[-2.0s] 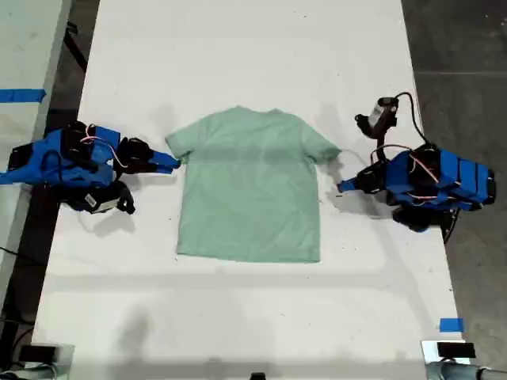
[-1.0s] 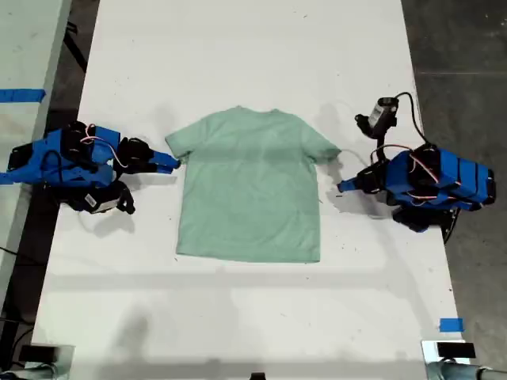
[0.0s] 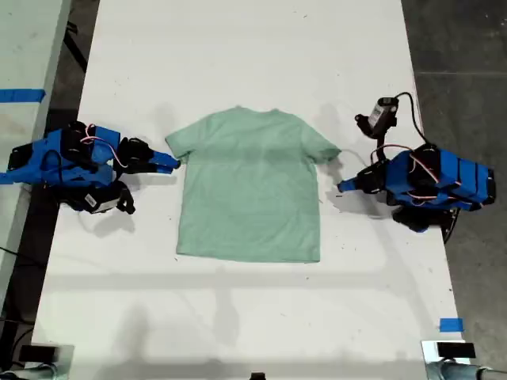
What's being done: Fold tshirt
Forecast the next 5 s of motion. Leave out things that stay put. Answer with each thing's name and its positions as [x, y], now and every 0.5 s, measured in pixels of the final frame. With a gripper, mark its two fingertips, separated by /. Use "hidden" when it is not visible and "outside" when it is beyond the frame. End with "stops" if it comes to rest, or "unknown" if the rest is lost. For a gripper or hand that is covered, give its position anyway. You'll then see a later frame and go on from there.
mint green t-shirt: [250, 184] [250, 184] [250, 184] [250, 184] [250, 184] [250, 184] [250, 184] [250, 184] [252, 183] [259, 182] [262, 182]
robot's left gripper: [173, 176]/[176, 173] [173, 176]/[176, 173] [171, 185]/[176, 181] [171, 190]/[173, 189] [170, 193]/[170, 193] [169, 179]/[169, 179] [161, 137]/[161, 137] [165, 121]/[170, 120] [166, 124]/[173, 123] stops
robot's right gripper: [342, 185]/[340, 186] [342, 185]/[340, 186] [342, 185]/[340, 186] [342, 185]/[340, 186] [342, 196]/[342, 196] [346, 183]/[346, 183] [346, 136]/[345, 136] [347, 122]/[328, 124] [346, 146]/[324, 150] [344, 148]/[341, 148] [320, 133]/[319, 134]

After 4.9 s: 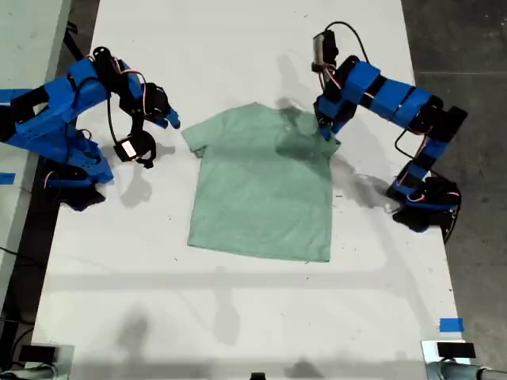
mint green t-shirt: [262, 181] [259, 183] [257, 184] [257, 184] [257, 184] [246, 179] stops
robot's left gripper: [168, 126]/[174, 125] [169, 125]/[175, 124] [169, 125]/[179, 124] [175, 115]/[196, 116] [180, 127]/[200, 129] [183, 130]/[183, 131] [207, 116]/[207, 116] [241, 128]/[244, 129] [245, 113]/[265, 118] [214, 164]/[233, 169] [194, 180]/[207, 182]
robot's right gripper: [331, 136]/[330, 136] [282, 147]/[281, 147] [289, 146]/[266, 151] [315, 131]/[296, 135] [328, 142]/[311, 147] [337, 146]/[321, 150] [342, 149]/[327, 152] [348, 161]/[334, 163] [344, 172]/[332, 174] [338, 189]/[320, 196] [327, 199]/[309, 208]

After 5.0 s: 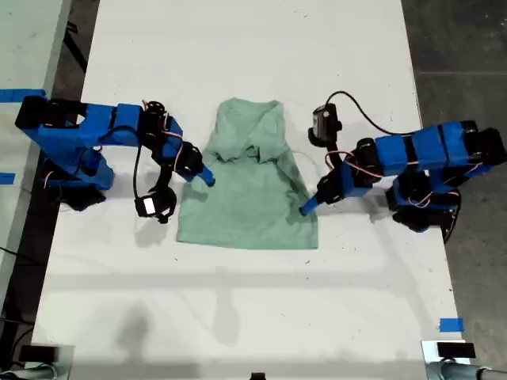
mint green t-shirt: [248, 182] [253, 182] [251, 181] [246, 179] [245, 179] [245, 179] [245, 179] [239, 180] [235, 181] [225, 185] [232, 185]
robot's left gripper: [194, 180]/[207, 182] [192, 180]/[205, 183] [190, 181]/[203, 184] [190, 182]/[203, 186] [183, 182]/[198, 186] [176, 191]/[192, 195] [183, 203]/[197, 204] [185, 209]/[190, 209] [183, 207]/[184, 207] [173, 199]/[173, 199] [209, 211]/[209, 211]
robot's right gripper: [327, 200]/[308, 209] [322, 210]/[312, 215] [321, 202]/[321, 203] [274, 209]/[274, 209] [283, 202]/[266, 209] [299, 180]/[282, 186] [302, 182]/[286, 188] [305, 189]/[290, 196] [306, 192]/[291, 199] stops

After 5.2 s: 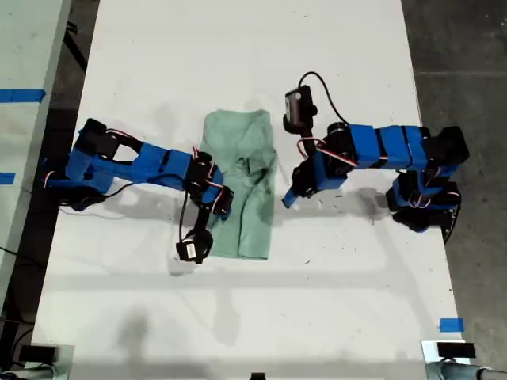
mint green t-shirt: [236, 185] [236, 185] [236, 185] [236, 185] [236, 185] [237, 189] [240, 189] [242, 173] [244, 165] stops
robot's left gripper: [224, 217]/[225, 217] [205, 202]/[227, 207] [190, 219]/[206, 222] [198, 238]/[214, 242] [201, 246]/[215, 250] [196, 245]/[197, 245] [200, 255]/[200, 255] [215, 161]/[216, 161] [209, 128]/[227, 130] [176, 86]/[200, 81] [189, 162]/[193, 161]
robot's right gripper: [306, 194]/[291, 201] [307, 196]/[293, 202] [297, 217]/[279, 225] [281, 229]/[261, 237] [276, 235]/[258, 244] [271, 238]/[270, 238] [276, 245]/[276, 245] [267, 171]/[266, 171] [286, 144]/[265, 149] [354, 112]/[338, 112] [359, 169]/[347, 168]

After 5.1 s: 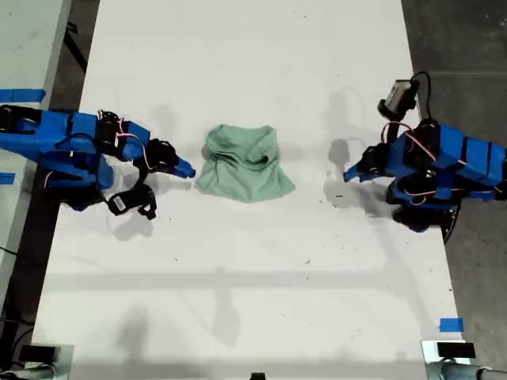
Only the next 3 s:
robot's left gripper: [190, 176]/[192, 176] [187, 181]/[188, 181] [182, 179]/[183, 179] [182, 179]/[183, 179] [183, 179]/[183, 179] [182, 178]/[182, 178] [177, 169]/[177, 169]
robot's right gripper: [359, 179]/[350, 178] [326, 172]/[325, 172] [258, 185]/[258, 185] [257, 159]/[257, 159] [292, 96]/[292, 96] [343, 149]/[343, 149] [349, 198]/[349, 198]

